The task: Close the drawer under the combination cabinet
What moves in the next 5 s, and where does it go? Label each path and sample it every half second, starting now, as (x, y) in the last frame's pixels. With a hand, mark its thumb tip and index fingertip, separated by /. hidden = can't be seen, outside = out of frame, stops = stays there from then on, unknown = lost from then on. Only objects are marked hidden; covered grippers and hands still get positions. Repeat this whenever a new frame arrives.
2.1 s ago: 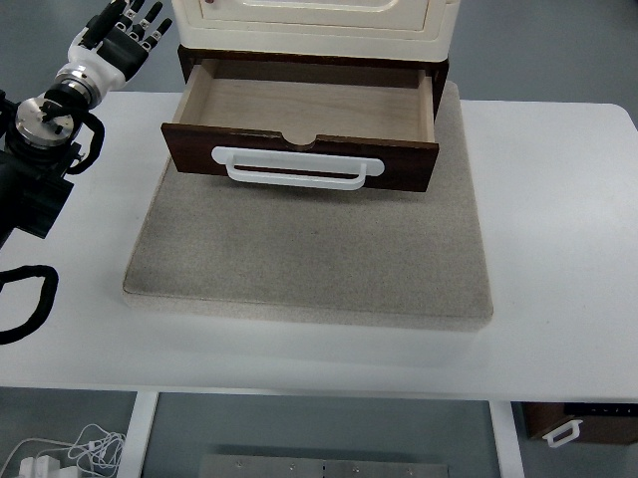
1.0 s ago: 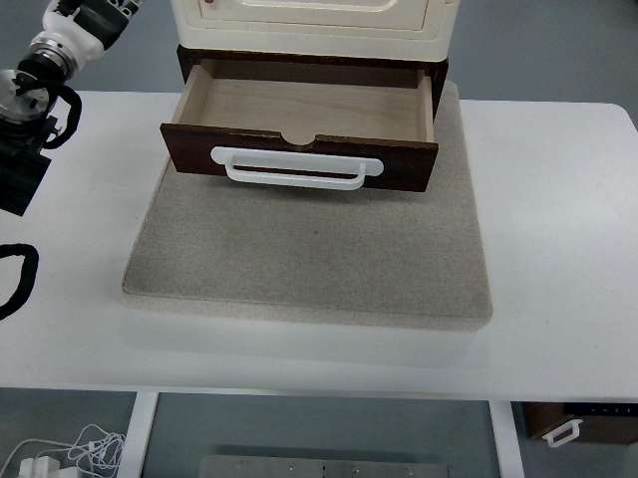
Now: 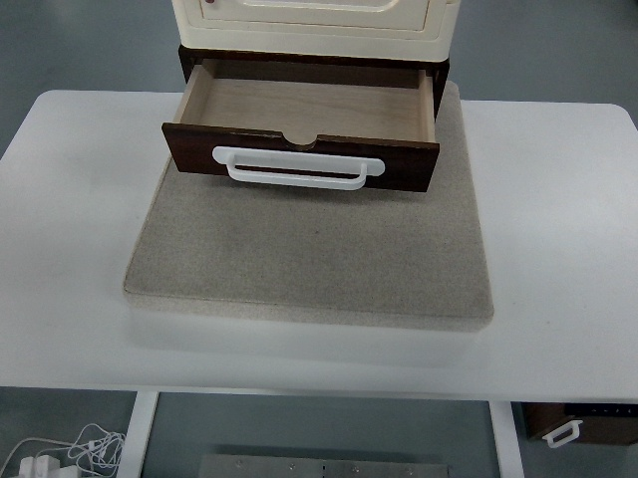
dark wooden drawer with white handle: (303, 124) (303, 124) (303, 124) (303, 124) (303, 124) (303, 124) (303, 124) (304, 119) (306, 113) stops
black and white robot hand: outside outside (437, 164)/(527, 32) (399, 313)/(481, 237) (338, 337)/(405, 277) (297, 312)/(361, 253) (284, 293)/(343, 235) (281, 262)/(332, 206) (276, 235)/(321, 179) (287, 224)/(325, 167) (287, 212)/(320, 158)

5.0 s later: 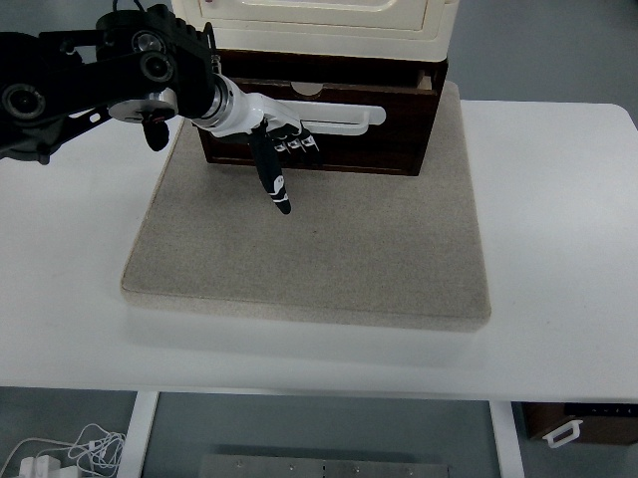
black and white robot hand: (287, 213)/(321, 159) (288, 196)/(315, 142) (287, 188)/(312, 135) (286, 182)/(309, 127) (322, 165)/(362, 108) (388, 34)/(435, 5) outside outside outside outside (100, 2)/(115, 0)

